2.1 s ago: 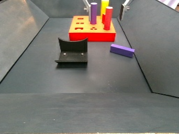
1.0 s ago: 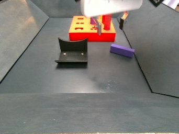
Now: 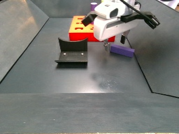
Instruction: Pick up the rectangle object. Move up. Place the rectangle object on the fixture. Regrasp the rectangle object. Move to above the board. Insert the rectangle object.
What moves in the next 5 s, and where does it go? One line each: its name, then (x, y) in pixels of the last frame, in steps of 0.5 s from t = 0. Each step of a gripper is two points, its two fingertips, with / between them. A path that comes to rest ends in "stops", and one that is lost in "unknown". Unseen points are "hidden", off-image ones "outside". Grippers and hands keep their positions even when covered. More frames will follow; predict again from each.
purple rectangular block: (122, 51) (122, 51) (122, 52) (121, 52) (121, 50) (123, 44) (124, 36) (129, 22) (128, 12) (112, 10) (98, 10)
gripper: (107, 50)/(121, 44) (108, 55)/(121, 48) (112, 53)/(118, 50) (111, 53)/(117, 50) (110, 52)/(116, 49) (112, 44)/(118, 41) (113, 35)/(119, 33) (115, 23)/(122, 20) (114, 13)/(122, 11) (101, 10)/(112, 10) (89, 9)/(101, 10)

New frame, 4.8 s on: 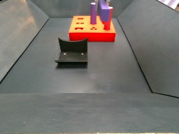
purple rectangular block: (103, 10) (92, 11) (82, 16) (76, 19) (75, 29) (74, 39) (73, 48) stops
gripper: (93, 10)/(105, 10) (83, 10)/(94, 11) (76, 13)/(87, 14) (69, 12)/(80, 13) (66, 12)/(77, 12) (68, 27)/(78, 27) (68, 41)/(77, 41) (67, 41)/(76, 42) (60, 34)/(81, 35) (57, 18)/(80, 19) (58, 4)/(81, 4)

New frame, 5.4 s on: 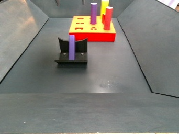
purple rectangular block: (72, 47) (72, 47) (72, 47) (72, 47) (72, 47) (72, 47) (72, 47) (72, 47) (74, 45) (74, 34) (74, 17)
gripper: (58, 4)/(81, 3) (58, 5)/(82, 3) (58, 6)/(82, 4) (58, 5)/(83, 3) (58, 4)/(83, 2) (60, 10)/(84, 9) (63, 29)/(85, 27) (64, 42)/(84, 40) (70, 46)/(79, 45) (70, 33)/(79, 33) (70, 17)/(81, 16)

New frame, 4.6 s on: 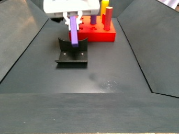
purple rectangular block: (74, 31) (74, 13) (76, 1) hidden hidden hidden hidden hidden hidden hidden hidden
gripper: (70, 31)/(80, 30) (70, 13)/(81, 12) outside outside outside outside outside outside outside outside outside

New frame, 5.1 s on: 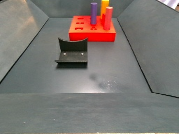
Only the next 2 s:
purple rectangular block: hidden (84, 0) (80, 4) (80, 6) (82, 8)
gripper: outside outside (80, 1)/(81, 3) (79, 5)/(80, 7) (83, 7)/(83, 9)

